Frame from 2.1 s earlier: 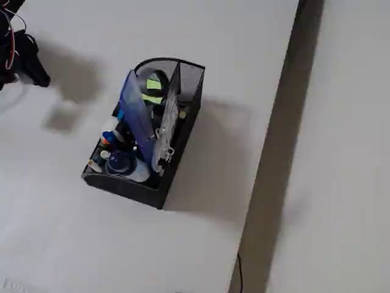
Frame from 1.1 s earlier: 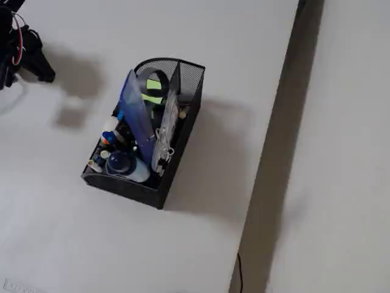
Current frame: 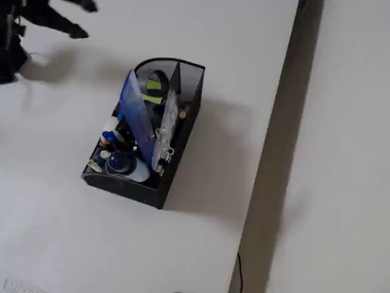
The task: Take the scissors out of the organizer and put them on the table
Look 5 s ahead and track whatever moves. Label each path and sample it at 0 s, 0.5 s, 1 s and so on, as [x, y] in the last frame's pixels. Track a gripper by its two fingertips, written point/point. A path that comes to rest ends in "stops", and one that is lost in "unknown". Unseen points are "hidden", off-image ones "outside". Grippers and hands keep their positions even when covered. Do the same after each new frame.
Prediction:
black-handled scissors: [154, 101] [154, 101] [154, 101] [155, 101] [156, 102] [155, 103] [128, 73] [101, 44] [74, 15] [24, 0] [32, 26]
black robot gripper: [88, 36]/[97, 10] [126, 60]/[138, 23] [144, 76]/[157, 44] [153, 84]/[168, 62] [156, 88]/[171, 76] [160, 90]/[171, 84] outside outside outside outside outside

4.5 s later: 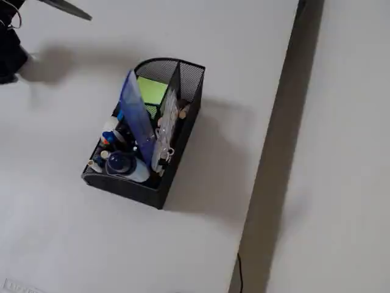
black-handled scissors: [24, 0] [32, 26] [40, 50] [50, 67] [61, 84] [65, 85] [65, 77] [67, 88] [68, 95] stops
black robot gripper: outside outside [27, 52]/[35, 43] [33, 73]/[45, 61] [38, 94]/[55, 79] [41, 99]/[60, 90] [40, 94]/[60, 95] [43, 94]/[68, 98] [45, 93]/[68, 96] [47, 90]/[57, 88] [49, 90]/[53, 85]

